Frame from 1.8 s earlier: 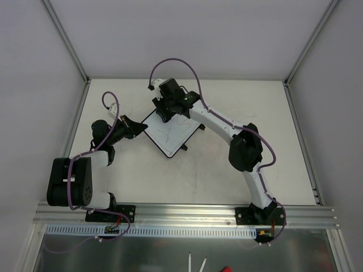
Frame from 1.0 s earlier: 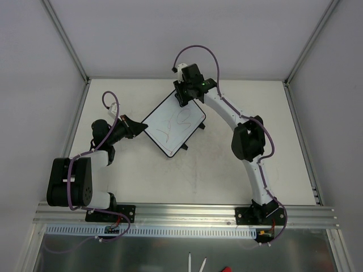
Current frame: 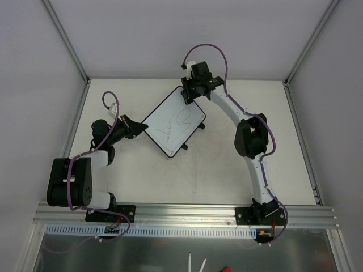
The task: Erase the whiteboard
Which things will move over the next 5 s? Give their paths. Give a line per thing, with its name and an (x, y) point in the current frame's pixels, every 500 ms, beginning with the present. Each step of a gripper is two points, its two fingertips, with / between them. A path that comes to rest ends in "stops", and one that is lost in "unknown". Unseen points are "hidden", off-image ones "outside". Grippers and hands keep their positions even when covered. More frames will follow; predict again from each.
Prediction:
small dark eraser: (187, 96) (181, 100) (173, 106) (165, 113) (157, 122) (153, 126) (156, 131) (164, 141) (166, 144) (161, 139) (155, 135)
robot's right gripper: (185, 97)/(189, 96) (180, 101)/(183, 99) (173, 106)/(177, 103) (165, 114)/(168, 111) (154, 124)/(157, 121) (152, 128)/(155, 124) (154, 131)/(157, 128) (166, 144)/(169, 142) (167, 146)/(170, 144) (166, 146)/(169, 143) (153, 134)/(156, 131)

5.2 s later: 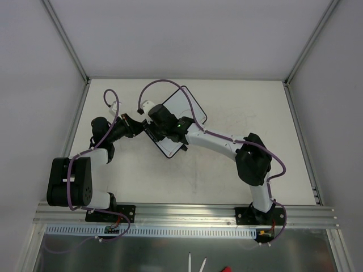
small dark eraser: (154, 134) (156, 136) (161, 142) (165, 147) (168, 150) (164, 145) (159, 140) (156, 135) (155, 133) (154, 133) (164, 143)
robot's right gripper: (152, 135)/(156, 132) (153, 134)/(156, 131) (162, 143)/(165, 140) (168, 149)/(171, 146) (171, 153)/(175, 150) (167, 148)/(170, 145) (162, 143)/(165, 140) (157, 137)/(160, 133) (153, 132)/(156, 129) (156, 135)/(159, 132) (167, 147)/(170, 144)

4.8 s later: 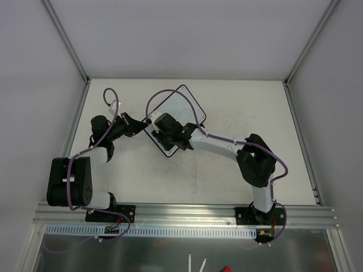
small dark eraser: (162, 141) (167, 147) (168, 150) (169, 153) (170, 155) (173, 149) (178, 141) (177, 131) (170, 122) (161, 115) (158, 116)
robot's left gripper: (147, 124)/(148, 124) (147, 124)/(148, 124) (147, 124)/(148, 124) (148, 123)/(148, 123) (148, 123)/(148, 123) (148, 122)/(148, 122) (142, 118)/(145, 117) (142, 124)/(145, 122) (144, 133)/(148, 131) (149, 144)/(152, 142) (150, 145)/(153, 143)
robot's right gripper: (164, 144)/(167, 141) (169, 149)/(172, 146) (169, 150)/(172, 148) (169, 157)/(172, 154) (169, 158)/(173, 155) (172, 144)/(176, 141) (179, 140)/(183, 138) (179, 135)/(183, 133) (170, 125)/(173, 123) (161, 117)/(165, 114) (158, 119)/(162, 117)

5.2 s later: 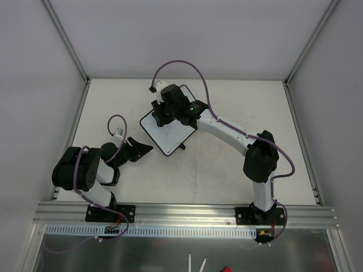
small dark eraser: (158, 116) (158, 116) (158, 116) (157, 116) (157, 116) (156, 115) (155, 115) (153, 117) (150, 118) (148, 118) (146, 117)
robot's left gripper: (149, 149)/(152, 146) (145, 138)/(150, 138) (145, 133)/(150, 133) (146, 139)/(151, 137) (149, 143)/(153, 141) (149, 140)/(153, 139) (151, 136)/(153, 135) (153, 133)/(154, 132) stops
robot's right gripper: (158, 119)/(161, 116) (157, 118)/(161, 116) (157, 118)/(161, 115) (157, 117)/(160, 115) (157, 118)/(160, 115) (156, 118)/(160, 115) (154, 117)/(158, 115) (152, 120)/(156, 117) (149, 126)/(153, 123) (148, 118)/(152, 115) (147, 118)/(151, 115)

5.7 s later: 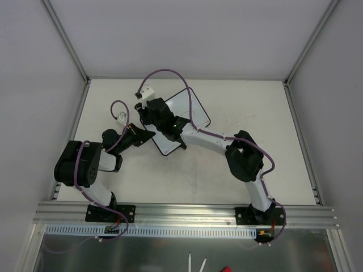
small dark eraser: (143, 115) (143, 115) (145, 119) (147, 124) (145, 117) (143, 114) (143, 114) (147, 119) (151, 120) (152, 121) (151, 123)
robot's right gripper: (140, 112)/(144, 109) (140, 112)/(143, 109) (143, 119)/(146, 116) (145, 122)/(148, 119) (141, 115)/(145, 112) (140, 110)/(143, 107) (140, 112)/(143, 109) (143, 118)/(147, 116) (152, 119)/(156, 117) (153, 122)/(156, 119) (149, 126)/(153, 123)

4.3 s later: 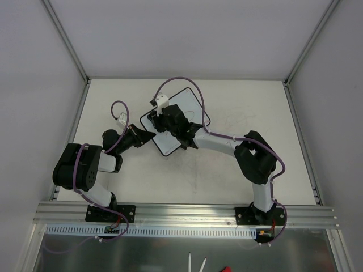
small dark eraser: (153, 120) (151, 122) (150, 125) (155, 125) (160, 128) (168, 134) (176, 140) (190, 136) (201, 129) (206, 125) (210, 122)
robot's right gripper: (153, 121)/(157, 118) (152, 124)/(155, 121) (149, 127)/(152, 124) (155, 127)/(158, 124) (160, 130)/(164, 129) (164, 134)/(168, 133) (170, 140)/(174, 139) (190, 140)/(194, 139) (195, 136)/(199, 135) (206, 126)/(210, 125) (213, 122)/(217, 122)

